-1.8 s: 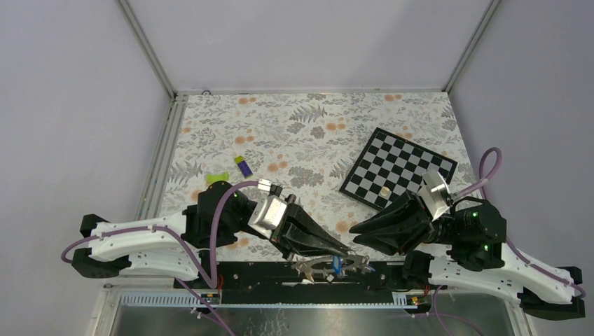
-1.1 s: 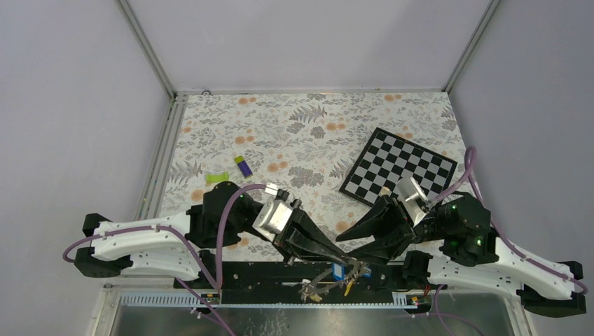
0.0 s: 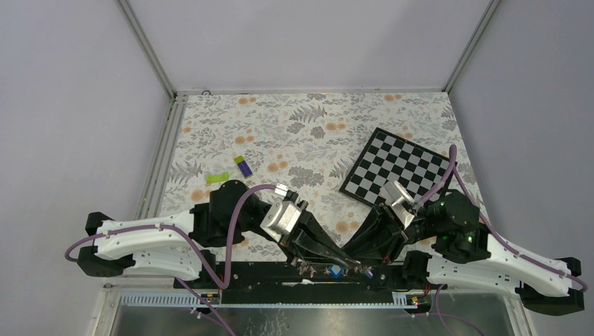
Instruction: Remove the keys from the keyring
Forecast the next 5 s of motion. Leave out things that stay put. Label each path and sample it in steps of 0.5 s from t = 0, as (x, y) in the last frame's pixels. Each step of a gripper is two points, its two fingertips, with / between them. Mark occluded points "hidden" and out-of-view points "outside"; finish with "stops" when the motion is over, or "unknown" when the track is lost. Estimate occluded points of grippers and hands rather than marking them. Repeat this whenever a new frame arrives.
large metal keyring with keys and tags: (332, 269) (340, 270) (347, 272) (347, 262) (347, 257) (349, 256) (352, 255) (347, 260) (339, 266) (331, 272) (339, 278)
robot's left gripper: (353, 266)/(353, 266) (353, 265)/(353, 265) (351, 261)/(351, 261) (349, 255)/(349, 255) (349, 251)/(349, 251) (349, 248)/(349, 248) (348, 247)/(348, 247) (346, 256)/(346, 256) (350, 264)/(350, 264) (353, 265)/(353, 265) (355, 267)/(355, 267)
robot's right gripper: (336, 261)/(332, 255) (339, 260)/(339, 259) (345, 244)/(344, 244) (344, 235)/(344, 235) (345, 229)/(345, 229) (345, 222)/(345, 222) (346, 223)/(346, 223) (353, 247)/(347, 230) (343, 254)/(336, 235) (342, 258)/(335, 238) (351, 255)/(346, 234)

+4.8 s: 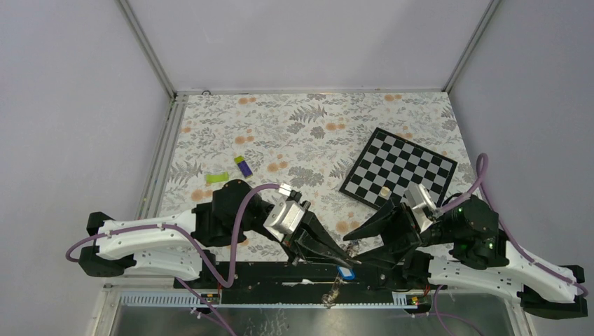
large metal keyring with keys and tags: (341, 273) (337, 283) (334, 294) (334, 291) (332, 285) (328, 282) (332, 282) (325, 265) (317, 269) (323, 272) (327, 264)
robot's left gripper: (354, 266)/(354, 266) (353, 268)/(353, 268) (348, 281)/(348, 281) (349, 282)/(349, 282) (350, 280)/(350, 280) (350, 279)/(350, 279) (349, 276)/(349, 276) (344, 258)/(344, 258) (333, 252)/(333, 252) stops
robot's right gripper: (348, 257)/(341, 236) (356, 242)/(353, 220) (342, 237)/(340, 216) (339, 259)/(332, 236) (341, 267)/(333, 245) (333, 268)/(326, 254) (339, 262)/(339, 262) (339, 255)/(334, 243) (329, 246)/(326, 230) (328, 251)/(323, 229) (326, 251)/(320, 228)

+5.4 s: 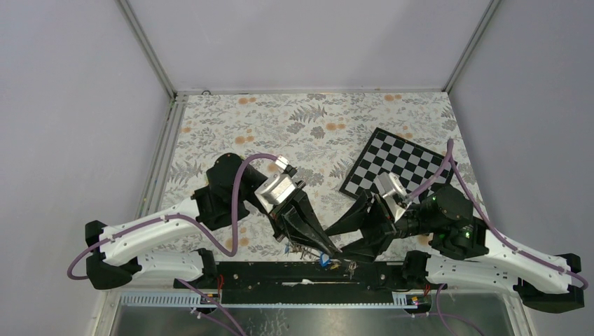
large metal keyring with keys and tags: (322, 257) (334, 268) (335, 265) (335, 259) (334, 250) (332, 243) (324, 255) (330, 253) (325, 255) stops
robot's left gripper: (335, 253)/(335, 253) (337, 250)/(337, 250) (338, 251)/(338, 251) (343, 238)/(343, 238) (346, 224)/(346, 224) (343, 228)/(343, 228) (343, 243)/(343, 243) stops
robot's right gripper: (327, 254)/(320, 233) (330, 254)/(323, 235) (344, 238)/(341, 215) (336, 240)/(335, 220) (321, 250)/(319, 234) (363, 241)/(360, 221) (338, 226)/(341, 208) (340, 242)/(339, 222) (338, 240)/(336, 219) (330, 240)/(328, 219) (328, 250)/(324, 229)

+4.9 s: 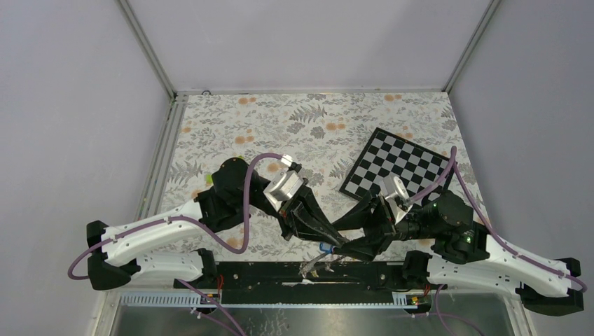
large metal keyring with keys and tags: (327, 256) (325, 258) (334, 257) (338, 255) (339, 247) (343, 245) (341, 243) (338, 246) (330, 257) (320, 270) (322, 275)
robot's left gripper: (344, 243)/(344, 243) (343, 243)/(343, 243) (340, 241)/(340, 241) (340, 237)/(340, 237) (340, 233)/(340, 233) (341, 229)/(341, 229) (341, 228)/(341, 228) (341, 228)/(341, 228) (342, 239)/(342, 239) (341, 251)/(341, 251) (339, 254)/(339, 254)
robot's right gripper: (328, 249)/(324, 228) (327, 248)/(324, 238) (331, 241)/(331, 241) (334, 233)/(334, 233) (342, 226)/(342, 226) (345, 220)/(345, 220) (344, 213)/(344, 213) (346, 217)/(346, 215) (343, 236)/(341, 220) (343, 251)/(339, 229) (342, 257)/(337, 226)

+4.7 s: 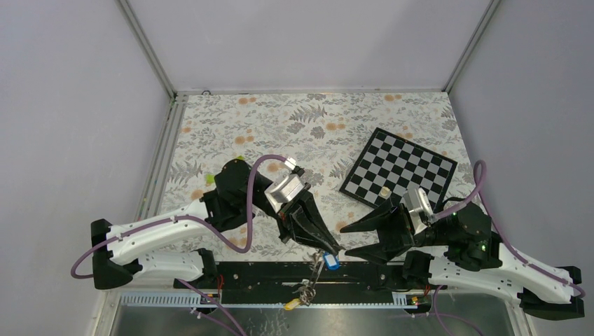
large metal keyring with keys and tags: (316, 275) (327, 274) (337, 274) (336, 273) (327, 270) (320, 268) (339, 269) (337, 266) (325, 268) stops
robot's right gripper: (343, 251)/(338, 229) (342, 258)/(336, 223) (338, 265)/(330, 228) (334, 267)/(325, 228) (338, 265)/(330, 223) (346, 270)/(336, 230) (337, 254)/(331, 226) (330, 261)/(323, 237) (327, 254)/(325, 248) (331, 257)/(327, 246) (330, 260)/(325, 243)

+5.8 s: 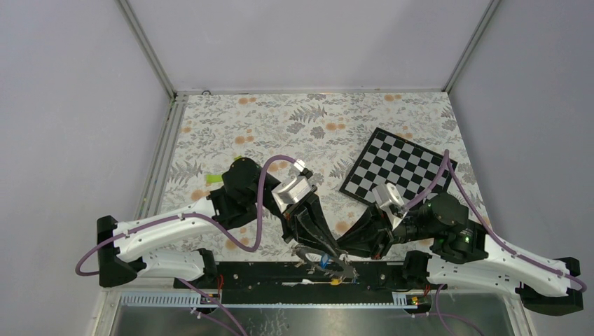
large metal keyring with keys and tags: (325, 264) (336, 258) (341, 255) (342, 252) (343, 251) (340, 250) (341, 255) (340, 260) (341, 255) (337, 253) (322, 261)
robot's left gripper: (341, 256)/(341, 256) (340, 254)/(340, 254) (342, 251)/(342, 251) (344, 248)/(344, 248) (344, 246)/(344, 246) (343, 244)/(343, 244) (342, 242)/(342, 242) (340, 244)/(340, 244) (341, 242)/(341, 242) (341, 242)/(341, 242) (339, 246)/(339, 246)
robot's right gripper: (326, 248)/(326, 247) (335, 237)/(335, 237) (341, 233)/(341, 232) (346, 232)/(346, 232) (348, 232)/(348, 232) (349, 231)/(349, 231) (348, 237)/(348, 237) (340, 243)/(340, 242) (348, 236)/(348, 236) (360, 231)/(358, 224) (344, 244)/(339, 223)

